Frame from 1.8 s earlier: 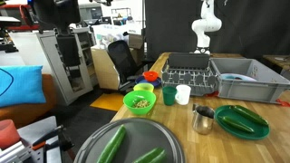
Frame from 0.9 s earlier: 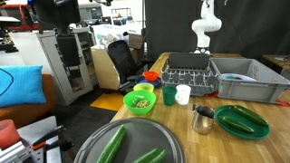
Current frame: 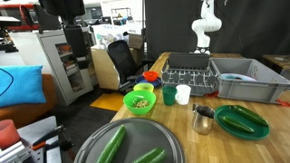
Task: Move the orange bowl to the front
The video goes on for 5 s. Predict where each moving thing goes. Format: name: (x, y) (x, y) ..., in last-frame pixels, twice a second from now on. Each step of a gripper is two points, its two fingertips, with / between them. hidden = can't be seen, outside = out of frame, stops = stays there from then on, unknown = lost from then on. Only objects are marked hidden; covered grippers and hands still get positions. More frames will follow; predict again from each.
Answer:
gripper: (85, 68)/(78, 54) (116, 54)/(106, 48) (135, 55)/(124, 50) (135, 54)/(124, 49) (138, 52)/(128, 48) (146, 59)/(136, 55) (146, 59)/(136, 54) (147, 58)/(138, 54) (145, 63)/(138, 58) (146, 66)/(140, 60) (147, 67)/(141, 62)

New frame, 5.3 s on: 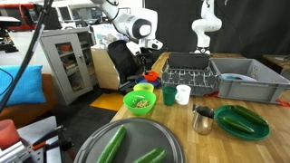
orange bowl: (150, 76) (150, 76) (150, 76) (150, 76) (150, 76) (150, 76) (149, 76) (151, 70) (154, 63) (156, 54) (157, 52)
gripper: (147, 74)/(142, 68) (148, 77)/(144, 70) (148, 78)/(145, 71) (148, 79)/(147, 72) (147, 81)/(147, 74) (148, 81)/(148, 77) (148, 79)/(148, 78) (149, 75)/(149, 74) (150, 64)/(151, 63) (152, 57)/(152, 56) (153, 56)/(153, 55)

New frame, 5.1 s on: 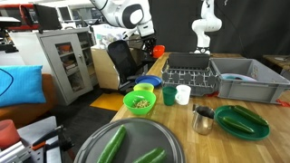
orange bowl: (157, 52) (151, 54) (157, 61) (163, 68) (164, 87) (163, 107) (168, 102) (171, 106) (175, 108) (178, 110) (179, 110)
gripper: (152, 56)/(153, 55) (145, 58)/(146, 57) (144, 58)/(145, 57) (153, 69)/(154, 68) (151, 94)/(153, 94) (151, 105)/(153, 105) (156, 101)/(157, 101) (160, 102)/(162, 102) (167, 110)/(169, 110) (163, 109)/(171, 109) (158, 109)/(175, 109)

